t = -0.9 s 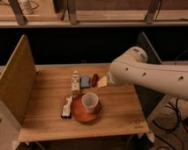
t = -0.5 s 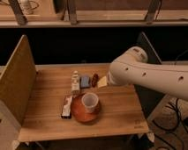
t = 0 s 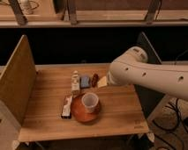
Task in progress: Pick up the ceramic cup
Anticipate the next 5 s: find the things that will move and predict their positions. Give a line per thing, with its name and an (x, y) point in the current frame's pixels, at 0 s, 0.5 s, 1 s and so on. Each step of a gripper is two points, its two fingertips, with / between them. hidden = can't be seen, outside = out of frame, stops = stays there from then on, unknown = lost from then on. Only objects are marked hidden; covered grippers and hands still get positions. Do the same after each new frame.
translucent white cup: (90, 102) (90, 102) (90, 102) (90, 102) (90, 102) (90, 102) (90, 102) (90, 103) (90, 103) (84, 102) (84, 98)
robot's right gripper: (100, 86)/(123, 83) (100, 86)/(123, 83) (100, 86)/(123, 83) (98, 85)/(120, 80) (94, 92)/(114, 86) (94, 92)/(114, 86) (91, 102)/(110, 95) (93, 103)/(111, 97) (87, 102)/(101, 97) (87, 99)/(91, 98) (90, 94)/(92, 94)

